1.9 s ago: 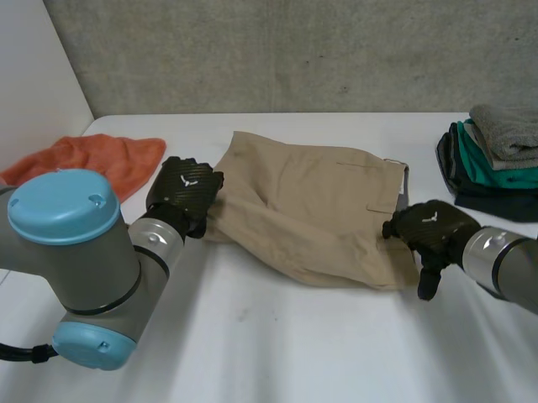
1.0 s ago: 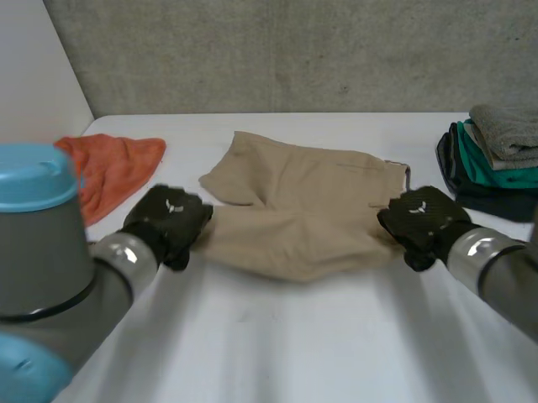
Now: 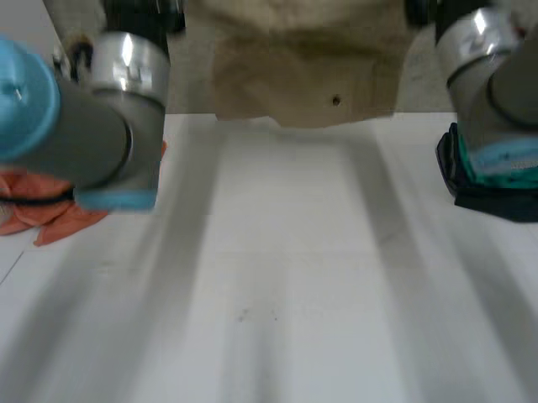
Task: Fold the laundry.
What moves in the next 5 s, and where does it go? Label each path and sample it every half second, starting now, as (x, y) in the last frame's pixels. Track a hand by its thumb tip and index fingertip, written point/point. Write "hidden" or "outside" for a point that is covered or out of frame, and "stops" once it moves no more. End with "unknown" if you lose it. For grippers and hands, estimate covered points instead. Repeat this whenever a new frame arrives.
tan shorts: (303, 55) (287, 152) (274, 201) (269, 191) (290, 231) (300, 252) (299, 252) (298, 251) (297, 251) (297, 250) (299, 247)
left robot hand: (177, 27)/(182, 2) (169, 188)/(188, 155) (177, 233)/(198, 197) (179, 209)/(197, 174) (182, 285)/(205, 247) (213, 259)/(237, 221) (232, 202)/(252, 172) (212, 208)/(227, 185) (188, 208)/(207, 175) (186, 319)/(206, 277) (192, 303)/(207, 270)
right robot hand: (414, 22)/(409, 0) (397, 189)/(374, 143) (372, 291)/(342, 232) (363, 256)/(344, 219) (401, 281)/(377, 253) (416, 304)/(388, 276) (412, 309)/(384, 281) (412, 312)/(383, 283) (409, 309)/(383, 280) (406, 298)/(383, 269) (419, 341)/(378, 287)

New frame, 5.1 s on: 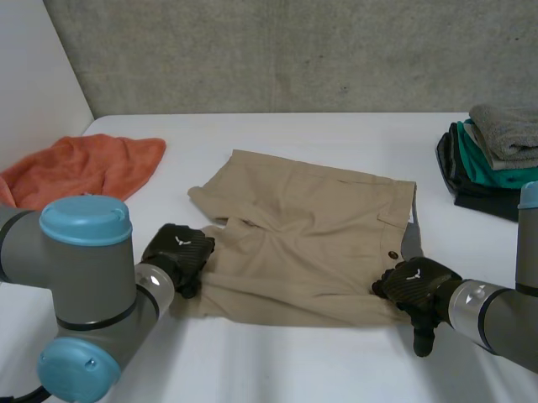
tan shorts: (299, 247) (303, 269) (317, 237) (319, 222) (315, 220) (309, 218) (306, 223) (306, 230) (305, 234) stops
left robot hand: (193, 291)/(207, 261) (177, 365)/(211, 329) (239, 218)/(259, 185) (244, 181)/(263, 129) (221, 207)/(243, 137) (214, 233)/(234, 161) (199, 223)/(216, 145) (243, 210)/(266, 131) (286, 241)/(316, 175) (274, 237)/(306, 170) (275, 206)/(322, 127)
right robot hand: (422, 353)/(377, 292) (447, 338)/(410, 305) (428, 244)/(405, 209) (416, 223)/(398, 167) (422, 256)/(405, 206) (407, 251)/(394, 223) (311, 252)/(281, 223) (326, 223)/(303, 169) (351, 229)/(337, 168) (346, 247)/(330, 185) (348, 257)/(328, 186)

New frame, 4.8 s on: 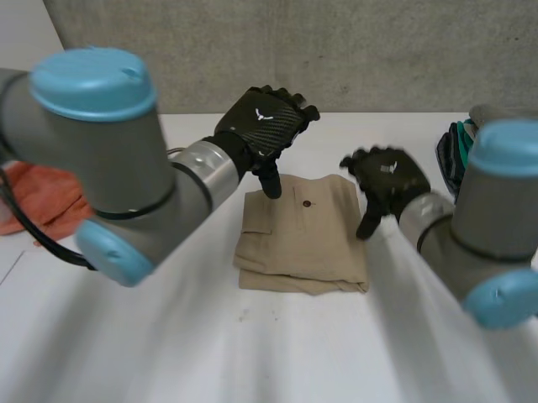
tan shorts: (303, 236) (303, 236) (374, 187) (446, 137) (517, 88) (516, 113) (514, 137) stops
orange towel: (77, 183) (77, 183) (77, 183) (77, 183) (77, 183) (77, 183) (77, 183) (77, 183) (77, 182) (136, 170) (388, 257)
left robot hand: (275, 196)/(316, 116) (276, 222)/(331, 144) (264, 214)/(317, 133) (253, 205)/(304, 122) (241, 197)/(290, 111) (243, 197)/(293, 109) (245, 196)/(296, 107) (140, 200)/(171, 137) (60, 200)/(71, 171) (147, 139)/(154, 107) (331, 243)/(363, 164)
right robot hand: (362, 236)/(343, 165) (326, 288)/(304, 217) outside outside outside outside outside outside (398, 272)/(358, 196) (409, 269)/(372, 193) (435, 255)/(405, 181)

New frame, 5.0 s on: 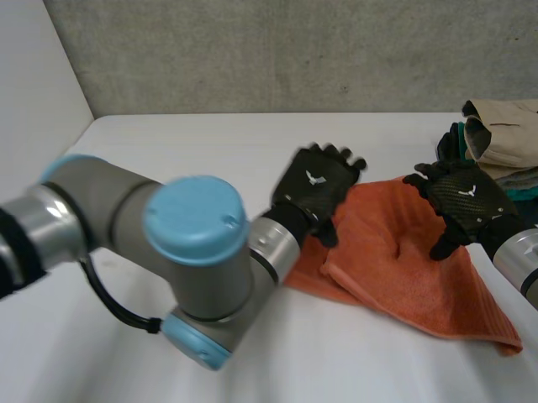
orange towel: (388, 257) (388, 257) (367, 243) (345, 228) (291, 220) (263, 224) (261, 227) (270, 225) (302, 157) (300, 118) (294, 216)
left robot hand: (331, 243)/(363, 164) (269, 268)/(300, 205) (237, 239)/(262, 185) (206, 211)/(224, 166) (164, 163)/(174, 126) (165, 190)/(177, 134) (191, 244)/(200, 191) (201, 257)/(206, 227) (193, 236)/(203, 212) outside (198, 228)/(214, 196)
right robot hand: (435, 255)/(405, 181) (447, 306)/(398, 233) (438, 249)/(405, 198) (430, 193)/(412, 162) (416, 207)/(394, 156) (402, 266)/(364, 206) (388, 266)/(353, 222) (401, 234)/(381, 207) (460, 139)/(449, 123) (453, 99)/(445, 87) (434, 253)/(413, 227)

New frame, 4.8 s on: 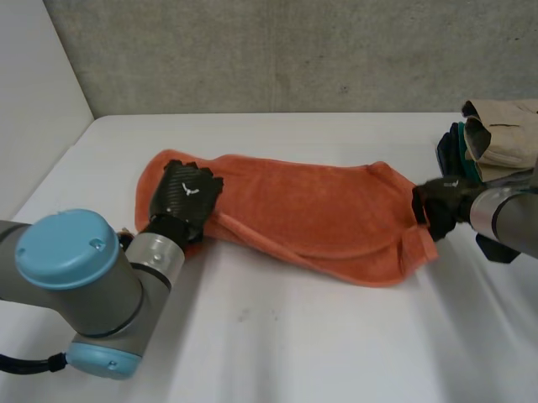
orange towel: (290, 214) (299, 218) (307, 222) (303, 222) (298, 222) (299, 222) (301, 219) (301, 221) (293, 84) (306, 220) (304, 217)
left robot hand: (198, 236)/(214, 204) (198, 216)/(213, 184) (198, 200)/(213, 168) (192, 220)/(211, 177) (178, 275)/(199, 219) (169, 299)/(183, 254) (164, 265)/(175, 235) (149, 215)/(165, 185) outside (171, 240)/(188, 212) (170, 231)/(187, 201)
right robot hand: (434, 235)/(419, 218) (434, 279)/(403, 239) (430, 314)/(391, 259) (429, 287)/(410, 252) (451, 252)/(436, 223) (449, 257)/(435, 229) (445, 257)/(430, 230) (446, 237)/(425, 212) (460, 60)/(451, 48) (419, 266)/(397, 238) (423, 290)/(393, 229)

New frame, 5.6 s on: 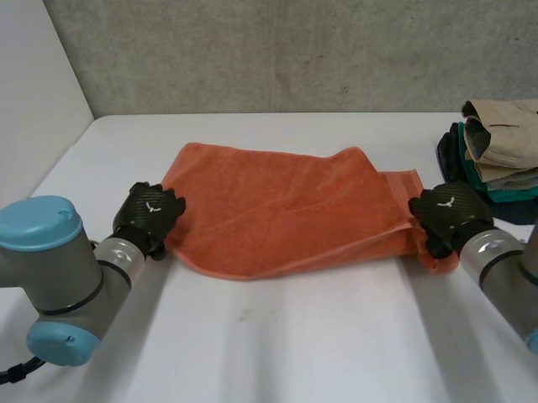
orange towel: (299, 212) (299, 211) (303, 238) (304, 147) (303, 25) (300, 144) (296, 219) (290, 227) (284, 235) (282, 231) (282, 224)
left robot hand: (162, 254)/(178, 222) (152, 254)/(164, 226) (111, 266)/(135, 235) (96, 170)/(113, 136) (89, 47)/(94, 10) (116, 157)/(126, 123) (133, 228)/(146, 197) (132, 238)/(148, 209) (131, 249)/(150, 222) (119, 265)/(140, 237) (108, 277)/(130, 247)
right robot hand: (432, 249)/(415, 218) (459, 249)/(444, 220) (484, 309)/(454, 281) (482, 202)/(459, 170) (472, 49)/(462, 13) (443, 203)/(423, 152) (425, 299)/(399, 240) (425, 305)/(397, 250) (425, 311)/(396, 260) (454, 297)/(427, 258) (483, 280)/(458, 253)

